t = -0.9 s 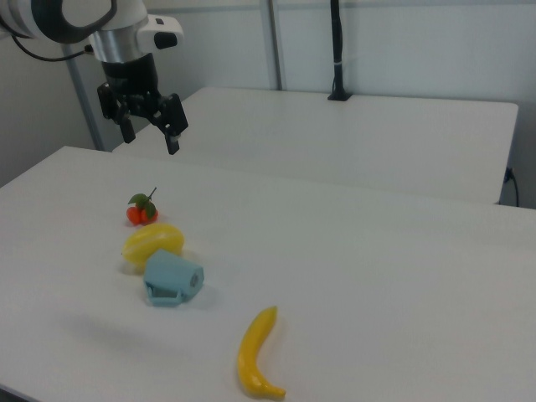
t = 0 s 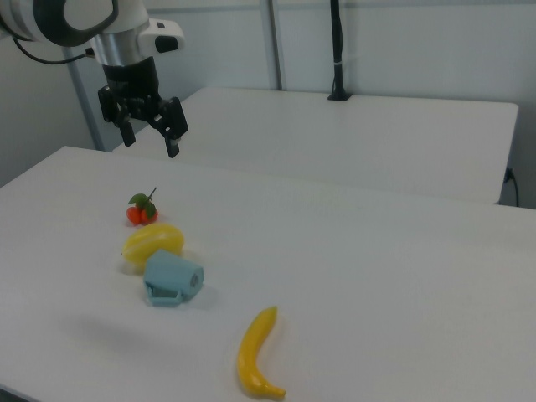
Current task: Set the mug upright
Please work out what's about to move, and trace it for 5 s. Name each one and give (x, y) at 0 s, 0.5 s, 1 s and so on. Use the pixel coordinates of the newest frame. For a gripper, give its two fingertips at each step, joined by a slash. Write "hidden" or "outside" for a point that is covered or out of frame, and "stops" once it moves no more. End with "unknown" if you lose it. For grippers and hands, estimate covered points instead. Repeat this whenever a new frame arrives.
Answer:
light blue mug: (173, 278) (173, 278) (173, 278) (173, 278) (173, 278) (173, 278) (174, 279) (176, 280) (178, 281) (168, 272) (157, 262)
gripper: (173, 155)/(133, 145) (172, 158)/(132, 148) (139, 158)/(101, 147) (95, 171)/(60, 169) (125, 220)/(97, 225) (149, 239)/(127, 247) (161, 254)/(140, 262) (173, 261)/(152, 272) (184, 271)/(171, 278) (186, 268)/(179, 271) (174, 264)/(172, 264)

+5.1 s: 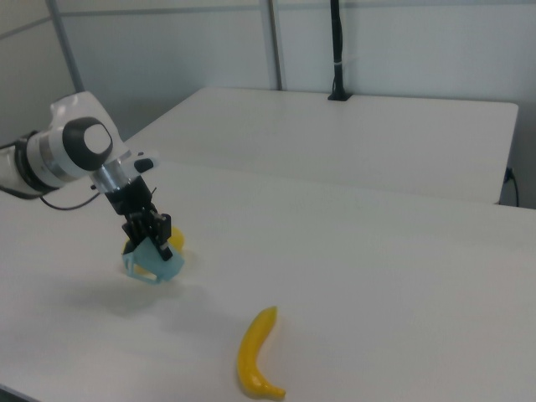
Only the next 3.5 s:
light blue mug: (154, 260) (122, 263) (90, 266) stops
gripper: (169, 258)/(167, 258) (111, 245)/(109, 244) (101, 271)/(98, 270) (108, 276)/(105, 275) (122, 274)/(93, 268) (121, 232)/(85, 226) (115, 164)/(83, 154) (140, 150)/(109, 136)

